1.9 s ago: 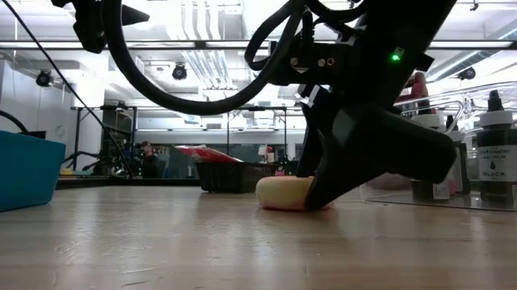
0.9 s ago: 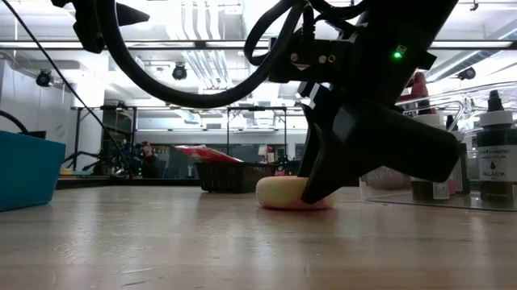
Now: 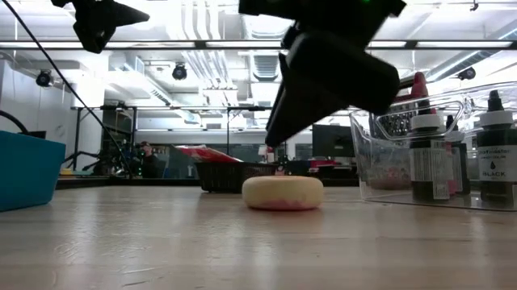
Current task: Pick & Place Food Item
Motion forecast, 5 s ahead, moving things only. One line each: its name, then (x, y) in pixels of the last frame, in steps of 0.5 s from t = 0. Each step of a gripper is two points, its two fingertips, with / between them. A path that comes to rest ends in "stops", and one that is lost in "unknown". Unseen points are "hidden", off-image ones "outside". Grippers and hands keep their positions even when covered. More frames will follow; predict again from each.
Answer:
round yellow and pink donut-like item: (283, 193) (283, 193) (283, 193) (283, 193) (284, 193) (285, 192) (287, 190) (284, 159) (276, 84) (270, 19) (251, 0)
robot's right gripper: (271, 146)/(271, 134) (269, 148)/(270, 136) (265, 166)/(269, 152) (271, 183)/(274, 167) (286, 203)/(288, 189) (292, 205)/(290, 196) (291, 202)/(290, 198) (280, 172)/(280, 169) (264, 75)/(266, 77) (271, 6)/(271, 14) outside

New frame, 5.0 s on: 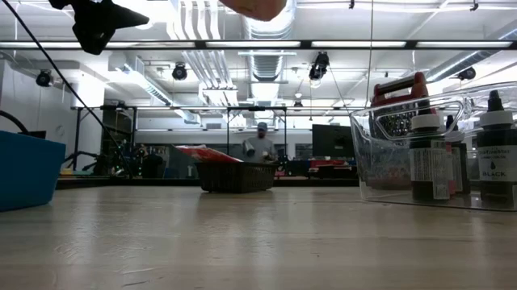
robot's left gripper: (149, 19)/outside (149, 19)/outside (150, 13)/outside outside outside outside outside outside outside outside outside

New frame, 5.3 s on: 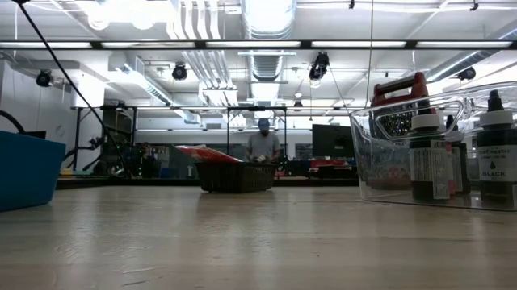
round yellow and pink donut-like item: hidden hidden hidden hidden hidden hidden hidden (146, 21) (79, 69) (4, 97) hidden
robot's left gripper: outside outside outside outside outside outside outside (147, 20)/(143, 9) (90, 53)/(88, 41) outside outside
robot's right gripper: outside outside outside outside outside outside outside outside (259, 63)/(260, 93) (249, 70)/(251, 98) (249, 69)/(251, 98)

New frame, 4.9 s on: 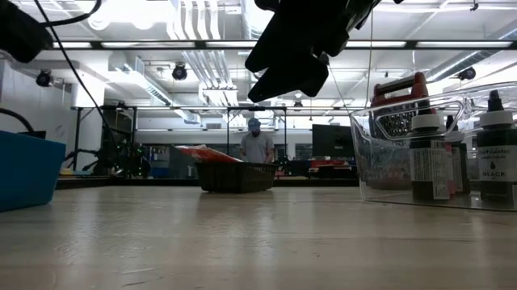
robot's left gripper: outside outside outside outside outside outside outside outside outside (140, 9)/outside outside
robot's right gripper: (249, 69)/(251, 98) (249, 68)/(251, 98) (249, 69)/(251, 98) (242, 78)/(249, 100) stops

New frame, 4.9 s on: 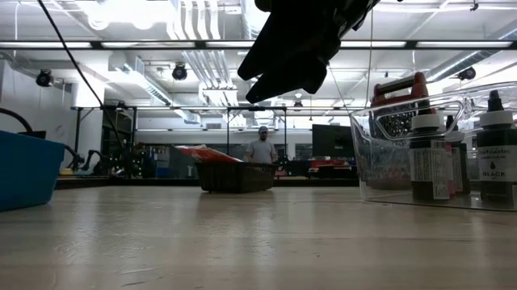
robot's left gripper: outside outside outside outside outside (162, 5)/(162, 5) (133, 8)/(133, 8) (108, 10)/(108, 10) (110, 26)/(109, 26) stops
robot's right gripper: (241, 77)/(249, 100) (241, 78)/(248, 99) (242, 77)/(248, 99) (242, 76)/(248, 100) (242, 77)/(248, 100) (242, 77)/(248, 99) (241, 76)/(248, 99) (241, 76)/(248, 99) (240, 75)/(248, 99) (240, 75)/(247, 99) (237, 75)/(239, 93)

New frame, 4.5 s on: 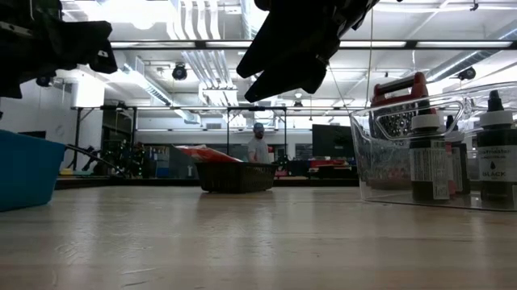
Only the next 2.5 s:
robot's right gripper: (240, 75)/(247, 99) (237, 75)/(239, 93) (261, 35)/(260, 59) (363, 33)/(353, 55) (408, 49)/(394, 70) (422, 38)/(407, 59)

